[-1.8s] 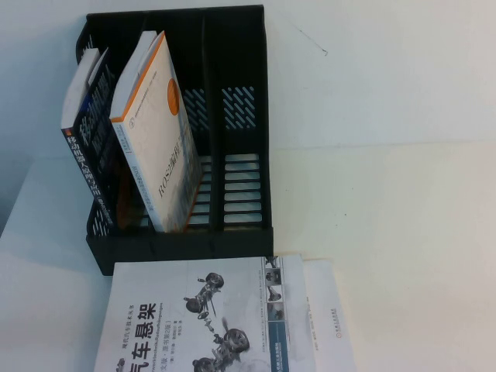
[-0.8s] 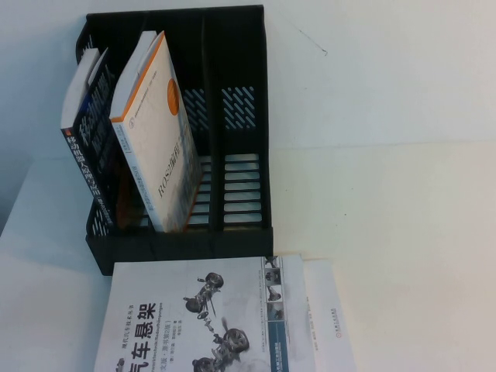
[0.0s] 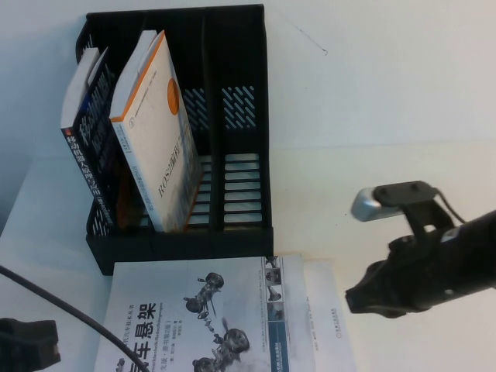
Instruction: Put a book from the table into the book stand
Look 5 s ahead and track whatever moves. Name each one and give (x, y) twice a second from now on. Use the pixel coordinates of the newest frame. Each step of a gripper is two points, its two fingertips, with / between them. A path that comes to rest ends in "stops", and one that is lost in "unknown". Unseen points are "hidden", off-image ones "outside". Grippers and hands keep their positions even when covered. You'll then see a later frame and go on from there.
white book with car suspension cover: (204, 324) (199, 324) (190, 325) (190, 325) (190, 325) (190, 325) (190, 325) (193, 325) stops
robot's left gripper: (71, 321)/(71, 321) (96, 315)/(96, 315) (87, 272)/(87, 272) (102, 291)/(102, 291) (108, 300)/(130, 280) (96, 303)/(120, 282) (107, 322)/(128, 297) (120, 325)/(136, 301) (122, 323)/(132, 308) (122, 323)/(135, 303) (123, 324)/(137, 302)
robot's right gripper: (353, 301)/(353, 301) (324, 327)/(324, 327) (301, 329)/(301, 329) (337, 295)/(337, 295) (381, 262)/(381, 261) (454, 328)/(455, 327) (466, 328)/(466, 327) (461, 317)/(461, 317) (391, 314)/(392, 314) (335, 315)/(336, 315) (311, 325)/(312, 325)

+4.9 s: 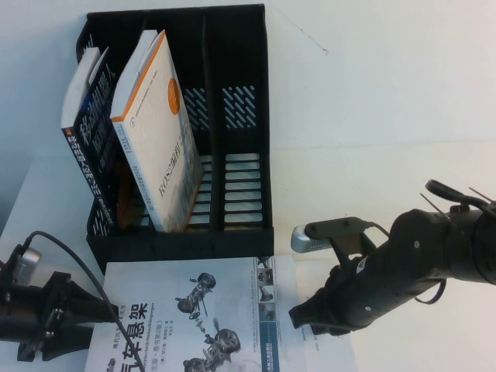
white book with car suspension cover: (196, 325) (189, 324) (181, 324) (162, 277) (134, 200) (106, 122) (120, 93) (162, 96) (160, 96) (151, 94) (161, 89)
robot's left gripper: (123, 324)/(137, 302) (122, 327)/(135, 305) (123, 325)/(130, 314) (107, 280)/(112, 274) (72, 249)/(79, 245) (8, 62)/(14, 54) outside (159, 7)/(167, 1) (150, 13)/(159, 8) outside outside
robot's right gripper: (316, 324)/(316, 324) (292, 325)/(292, 325) (287, 325)/(287, 325) (283, 322)/(284, 322) (289, 308)/(289, 308) (323, 253)/(323, 252) (427, 230)/(428, 229) outside outside stops

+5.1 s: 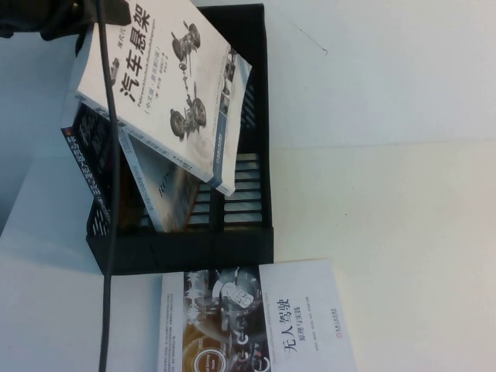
white book with car suspension cover: (164, 88) (186, 109) (196, 111) (200, 114) (209, 118) (220, 119) (229, 120) stops
robot's left gripper: outside (189, 29)/(198, 25) (198, 39)/(207, 35) (203, 38)/(211, 33) (218, 58)/(228, 53) (207, 38)/(233, 23) outside outside outside outside/(0, 229) outside
robot's right gripper: outside outside outside (446, 236)/(447, 236) (436, 225)/(437, 225) (457, 207)/(458, 207) outside outside outside outside outside

